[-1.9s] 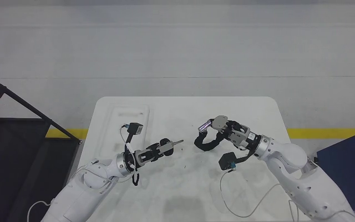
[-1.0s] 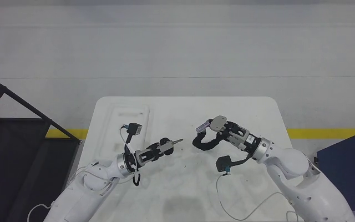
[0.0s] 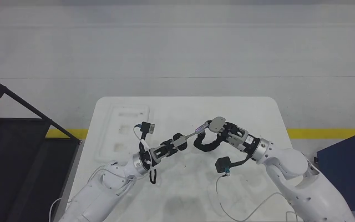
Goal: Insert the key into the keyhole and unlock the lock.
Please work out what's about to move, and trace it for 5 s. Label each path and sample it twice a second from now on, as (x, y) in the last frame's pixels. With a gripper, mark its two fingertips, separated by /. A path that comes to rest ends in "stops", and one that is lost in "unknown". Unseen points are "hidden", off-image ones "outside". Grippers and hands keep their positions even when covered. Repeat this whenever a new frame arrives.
metal key with black head: (185, 139) (183, 138) (187, 135) (189, 134) (190, 134) (190, 133) (190, 132) (191, 132) (194, 132) (194, 130) (192, 129)
black chain lock with metal cylinder: (208, 137) (213, 131) stops
robot's left gripper: (187, 139)/(187, 139) (184, 137)/(184, 137) (189, 135)/(189, 135) (190, 134)/(190, 134) (192, 134)/(192, 134) (191, 132)/(191, 132) (192, 131)/(192, 131) (193, 131)/(193, 131) (196, 132)/(196, 132) (195, 129)/(195, 129) (193, 128)/(193, 128)
robot's right gripper: (209, 124)/(210, 123) (216, 118)/(216, 118) stops

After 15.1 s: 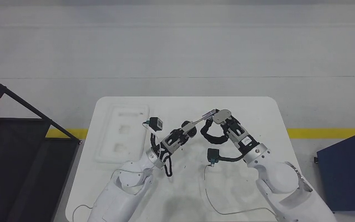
metal key with black head: (193, 124) (196, 123) (199, 121) (201, 120) (199, 122) (197, 124) (180, 122) (166, 120) (163, 121) (165, 126) (167, 130)
black chain lock with metal cylinder: (215, 128) (216, 127) (217, 126) (218, 126) (219, 127) (216, 128) (214, 127) (198, 133) (191, 134) stops
robot's left gripper: (195, 124)/(194, 124) (199, 122)/(199, 122) (202, 121)/(202, 121) (205, 121)/(204, 121) (201, 122)/(201, 122) (202, 125)/(202, 125) (183, 123)/(183, 122) (166, 119)/(166, 119) (165, 120)/(165, 120) (165, 126)/(165, 126) (170, 131)/(170, 131)
robot's right gripper: (216, 114)/(216, 113) (216, 114)/(216, 113) (216, 114)/(216, 113) (216, 114)/(216, 113) (216, 114)/(216, 113) (216, 114)/(216, 113) (213, 115)/(213, 115) (193, 119)/(193, 119) (188, 123)/(188, 123) stops

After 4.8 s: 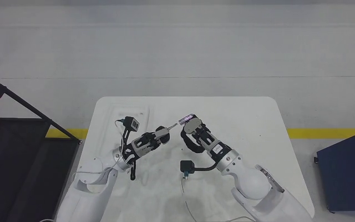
black chain lock with metal cylinder: (192, 134) (191, 136) (192, 134) (192, 134) (192, 135) (193, 134) (193, 135) (193, 135) (193, 137) (192, 140) (201, 138)
robot's left gripper: (169, 131)/(169, 131) (171, 131)/(171, 130) (170, 131)/(170, 131) (169, 133)/(169, 133) (170, 132)/(170, 132) (174, 131)/(174, 131) (174, 130)/(174, 130) (174, 130)/(174, 130) (172, 132)/(172, 131) (164, 128)/(164, 128) (163, 128)/(163, 128)
robot's right gripper: (188, 123)/(188, 123) (188, 123)/(188, 123) (188, 123)/(188, 123) (188, 123)/(188, 123) (188, 123)/(188, 123) (188, 123)/(188, 123) (188, 123)/(188, 123) (188, 123)/(188, 123) (188, 122)/(188, 122) (187, 126)/(186, 126) (205, 116)/(205, 116)

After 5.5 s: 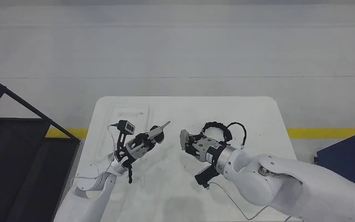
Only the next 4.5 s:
metal key with black head: (160, 129) (152, 125) stops
robot's left gripper: (163, 129)/(163, 129) (155, 125)/(155, 125) stops
robot's right gripper: (181, 136)/(180, 136) (199, 146)/(186, 143) (207, 149)/(181, 142) (212, 143)/(190, 125) (212, 156)/(186, 133) (213, 155)/(189, 131) (214, 143)/(195, 122) (208, 136)/(200, 126) (207, 137)/(200, 128) (199, 128)/(199, 128)

